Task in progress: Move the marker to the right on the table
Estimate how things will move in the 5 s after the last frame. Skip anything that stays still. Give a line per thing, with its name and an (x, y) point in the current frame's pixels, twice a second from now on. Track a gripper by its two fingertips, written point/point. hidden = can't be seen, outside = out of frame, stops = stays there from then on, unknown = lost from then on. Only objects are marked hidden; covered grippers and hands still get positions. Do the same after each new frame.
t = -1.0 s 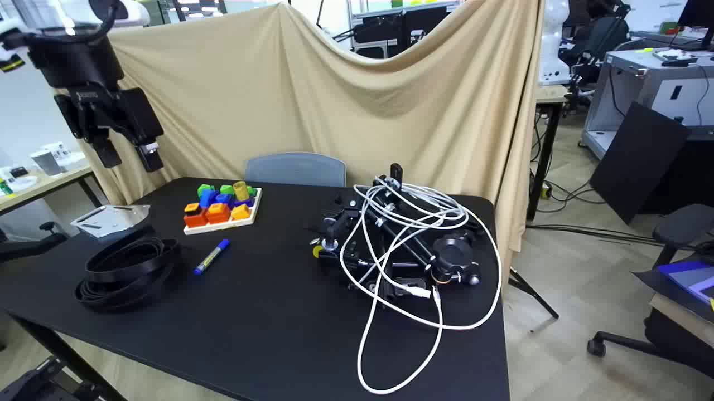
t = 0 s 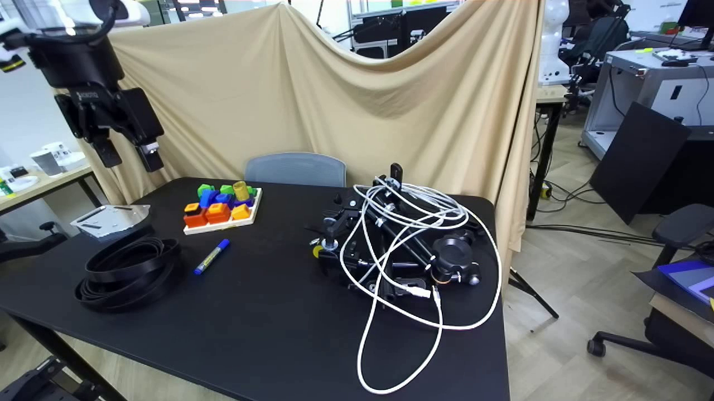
blue and yellow marker: (212, 256) (212, 256) (212, 256) (212, 256) (212, 256) (212, 256) (212, 256) (212, 256) (211, 256) (214, 252) (225, 241)
black robot gripper: (113, 165)/(155, 169) (137, 185)/(179, 185) (155, 209)/(197, 208) (163, 217)/(201, 217) (173, 220)/(210, 218) (186, 237)/(222, 235) (193, 246)/(227, 243) (199, 248)/(229, 246) (207, 248)/(223, 247) (215, 244)/(224, 244) (226, 232)/(235, 232)

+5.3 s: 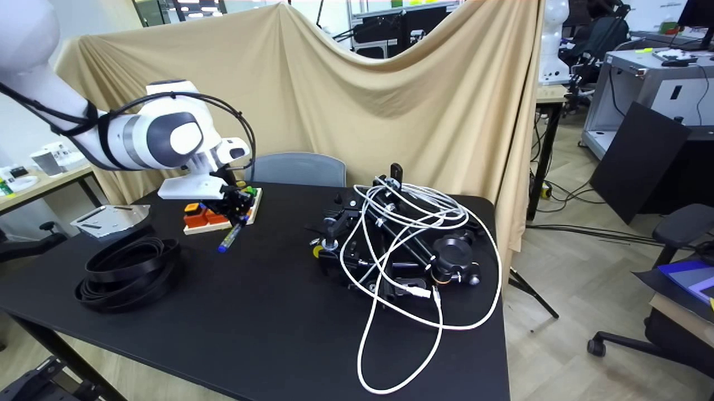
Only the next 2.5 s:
blue and yellow marker: (233, 234) (253, 250) (267, 263) (268, 269) stops
black robot gripper: (234, 225)/(243, 225) (253, 240)/(263, 240) (267, 253)/(277, 253) (268, 259)/(279, 260) (258, 251)/(281, 252) (250, 242)/(283, 242)

